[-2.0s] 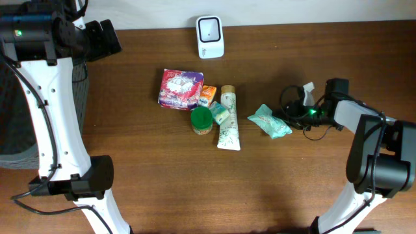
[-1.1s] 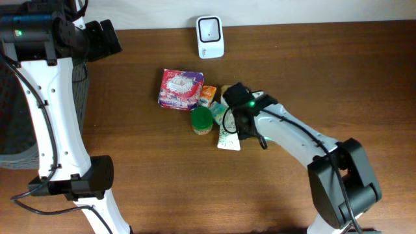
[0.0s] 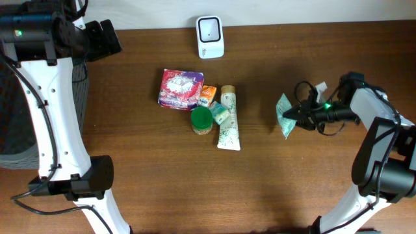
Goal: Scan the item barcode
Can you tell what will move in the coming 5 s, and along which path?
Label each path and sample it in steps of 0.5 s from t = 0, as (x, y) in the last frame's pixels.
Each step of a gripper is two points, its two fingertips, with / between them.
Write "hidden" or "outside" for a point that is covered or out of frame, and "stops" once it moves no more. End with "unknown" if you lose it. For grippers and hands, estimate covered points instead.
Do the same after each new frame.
teal soft pouch: (285, 116) (283, 127) (277, 121) (271, 116) (234, 29) (223, 17) (334, 74) hidden (413, 115) stops
white tube with gold cap: (228, 119) (228, 119) (228, 119) (228, 119) (228, 119) (228, 119) (228, 119) (228, 119) (228, 119) (234, 119) (242, 118)
right gripper: (283, 114)/(287, 118) (300, 110)/(311, 120) (286, 110)/(294, 118) (272, 111)/(277, 115) (236, 39)/(239, 33) (221, 24)/(225, 24) (338, 74)/(341, 78) (343, 80)/(357, 95) (257, 82)/(273, 90) (233, 97)/(246, 97) (248, 104)/(263, 106)

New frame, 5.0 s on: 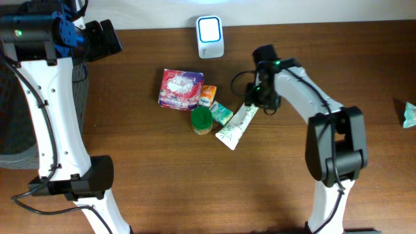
white tube with gold cap: (242, 118) (242, 118) (257, 124) (268, 125) (274, 125) (275, 124) (281, 118) (262, 120) (271, 119) stops
right gripper: (248, 104)/(263, 106) (239, 113)/(259, 121) (246, 118)/(266, 124) (240, 122)/(263, 124) (241, 127)/(263, 125) (250, 128)/(267, 126) (269, 117)/(285, 117) (259, 117)/(269, 120) (283, 115)/(287, 125) (266, 112)/(287, 117) (256, 112)/(282, 114)

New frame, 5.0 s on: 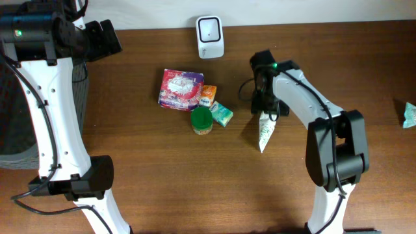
white tube with gold cap: (269, 120) (268, 116) (258, 114) (264, 124) stops
right gripper: (256, 112)/(282, 114) (262, 115)/(272, 116) (251, 110)/(263, 115) (265, 106)/(282, 117) (276, 116)/(298, 123) (263, 135)/(292, 142) (268, 118)/(283, 122) (266, 96)/(278, 104) (267, 97)/(282, 102) (266, 107)/(282, 110) (258, 125)/(266, 129)

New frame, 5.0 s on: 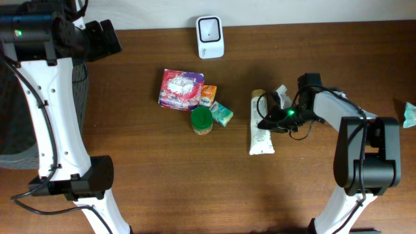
white tube with gold cap: (261, 123) (244, 93) (233, 83) (284, 100) (279, 107) (274, 114) (256, 74) (221, 29) (212, 40) (329, 58) (353, 78)
right gripper: (258, 125)/(266, 129) (242, 96)/(249, 101) (231, 87)/(238, 90) (278, 102)/(291, 102) (279, 100)/(298, 102) (280, 98)/(306, 103) (258, 66)/(272, 72) (220, 29)/(224, 38) (210, 43)/(213, 51) (330, 49)/(336, 56) (298, 65)/(307, 69)

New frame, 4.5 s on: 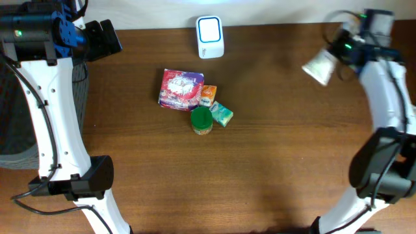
white tube with gold cap: (329, 58) (353, 78) (377, 97) (402, 116) stops
small teal tissue pack: (221, 114) (221, 114) (221, 114) (221, 114) (220, 116) (214, 123) (214, 123) (220, 105) (228, 76) (226, 73) (235, 70)
jar with green lid: (202, 120) (202, 120) (202, 120) (202, 120) (200, 121) (196, 126) stops
right gripper: (330, 49)/(336, 56) (298, 65)/(307, 69) (267, 81)/(278, 82) (236, 98)/(250, 95) (220, 105)/(230, 107) (219, 114)/(224, 118) (216, 116)/(222, 119) (224, 103)/(229, 108) (234, 76)/(238, 81) (231, 74)/(236, 78) (240, 70)/(244, 75)

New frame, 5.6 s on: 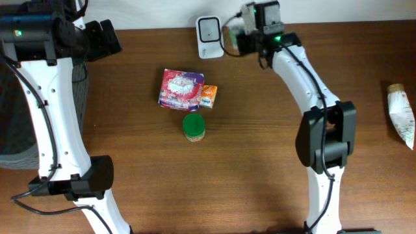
small teal tissue pack: (237, 36) hidden (338, 62) (374, 81) stops
small orange pack: (207, 96) (207, 96) (207, 96) (207, 96) (207, 97) (207, 98) (225, 89) (231, 72) hidden hidden hidden
right gripper: (237, 39)/(242, 44) (235, 45)/(242, 49) (331, 62)/(344, 64) (352, 78)/(368, 81) (292, 84)/(302, 88) (231, 90)/(237, 96) (226, 85)/(230, 91) (232, 70)/(236, 75) (235, 63)/(241, 65) (246, 61)/(256, 60) (213, 39)/(220, 44)

